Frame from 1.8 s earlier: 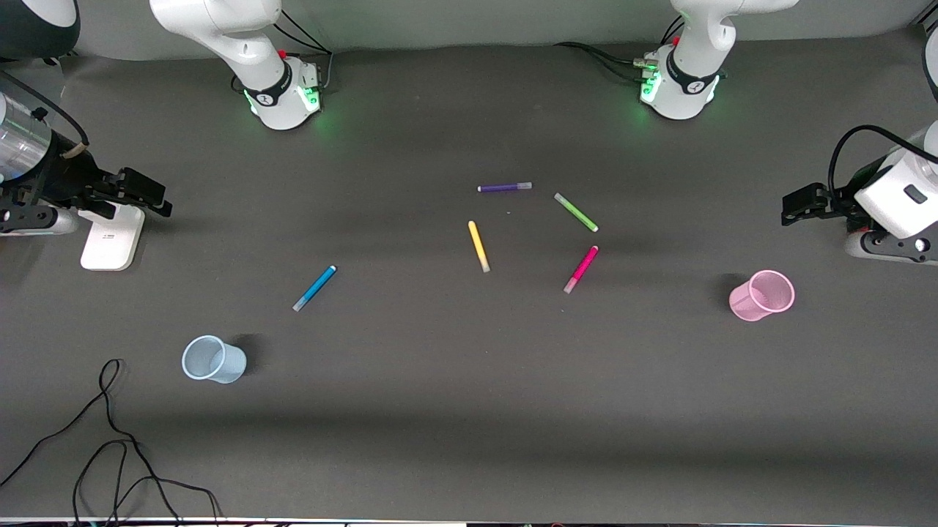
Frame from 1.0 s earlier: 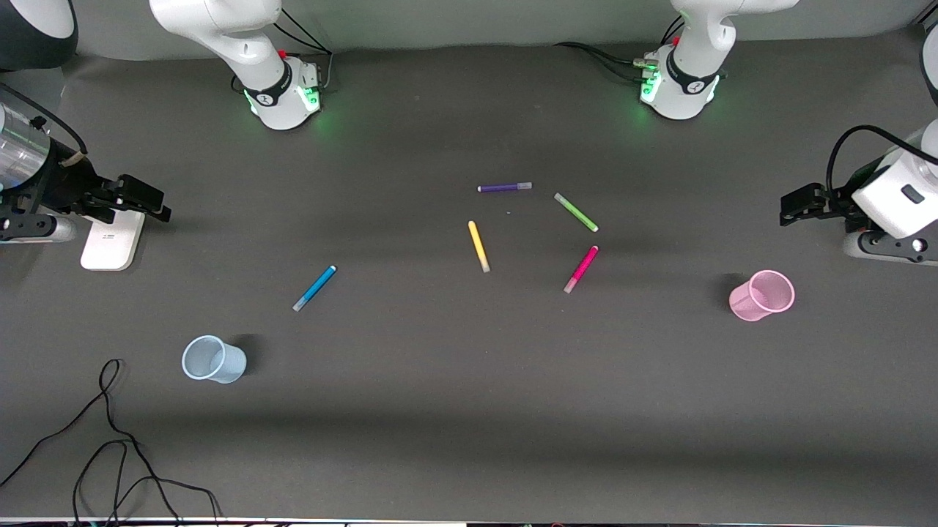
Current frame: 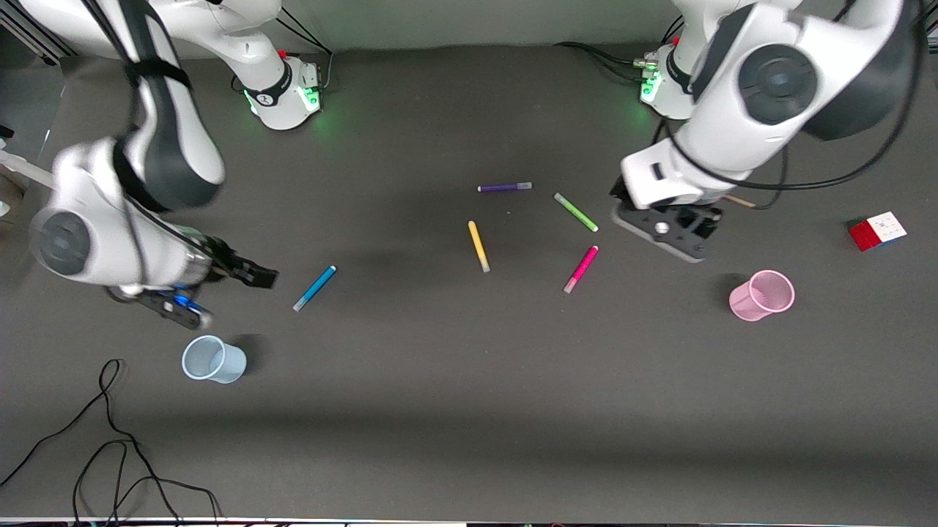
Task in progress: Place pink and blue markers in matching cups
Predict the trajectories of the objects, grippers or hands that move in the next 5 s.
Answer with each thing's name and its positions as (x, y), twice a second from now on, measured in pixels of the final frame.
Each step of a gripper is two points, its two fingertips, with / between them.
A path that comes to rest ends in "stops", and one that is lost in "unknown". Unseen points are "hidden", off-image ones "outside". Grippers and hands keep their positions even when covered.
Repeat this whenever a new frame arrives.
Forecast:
blue marker: (314, 288) (314, 288) (314, 288) (314, 288) (314, 288) (314, 288) (314, 288) (314, 288) (303, 287) (248, 280) (194, 278)
pink marker: (582, 269) (582, 269) (582, 269) (582, 269) (582, 269) (582, 269) (603, 282) (688, 269) (787, 251) (837, 245) (819, 243)
robot's left gripper: (625, 209)/(673, 235) (604, 225)/(645, 252) (583, 244)/(616, 270) (570, 253)/(599, 277) (569, 258)/(594, 278) (579, 268)/(585, 272) (591, 280)/(597, 284) (671, 263)/(681, 265) (789, 250)/(799, 250) (832, 246)/(842, 246) (808, 240)/(818, 240)
robot's right gripper: (235, 256)/(274, 276) (264, 265)/(298, 287) (280, 266)/(307, 292) (287, 268)/(310, 292) (299, 270)/(317, 290) (312, 271)/(326, 287) (318, 273)/(329, 284) (323, 271)/(333, 282) (326, 271)/(330, 276) (259, 265)/(263, 271) (199, 256)/(202, 263)

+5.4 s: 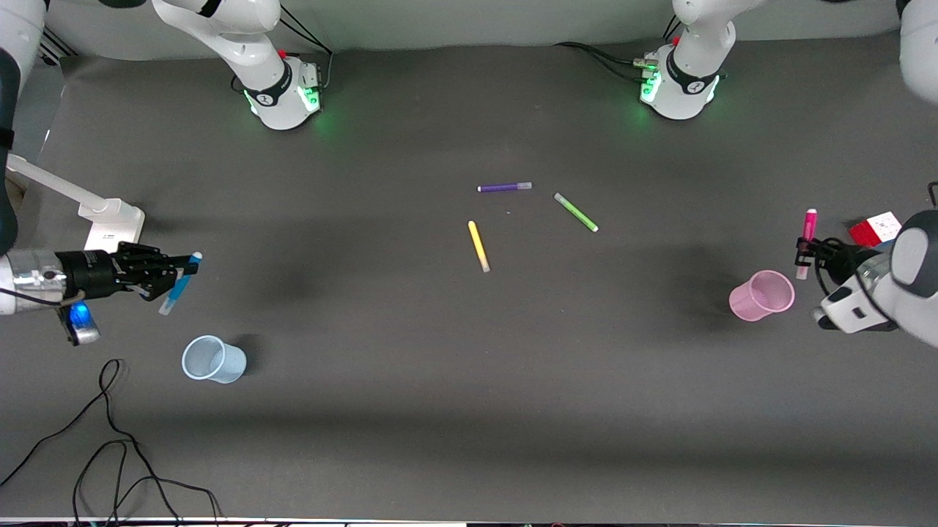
blue marker: (180, 284) (190, 302) (200, 320) (207, 334) (210, 341) (212, 355) stops
pink marker: (806, 244) (790, 260) (773, 275) (762, 286) stops
robot's left gripper: (800, 242)/(809, 242) (777, 254)/(785, 255) (774, 262)/(782, 262) (761, 267)/(799, 269) (776, 279)/(822, 281) (803, 274)/(856, 276) (813, 257)/(872, 260) (807, 236)/(868, 238) (798, 222)/(860, 225) stops
robot's right gripper: (193, 261)/(197, 267) (199, 284)/(202, 288) (208, 302)/(211, 307) (218, 313)/(220, 317) (218, 313)/(222, 320) (206, 306)/(220, 331) (187, 299)/(208, 321) (132, 264)/(166, 277) (74, 205)/(120, 208) (101, 193)/(152, 189) (117, 202)/(167, 195)

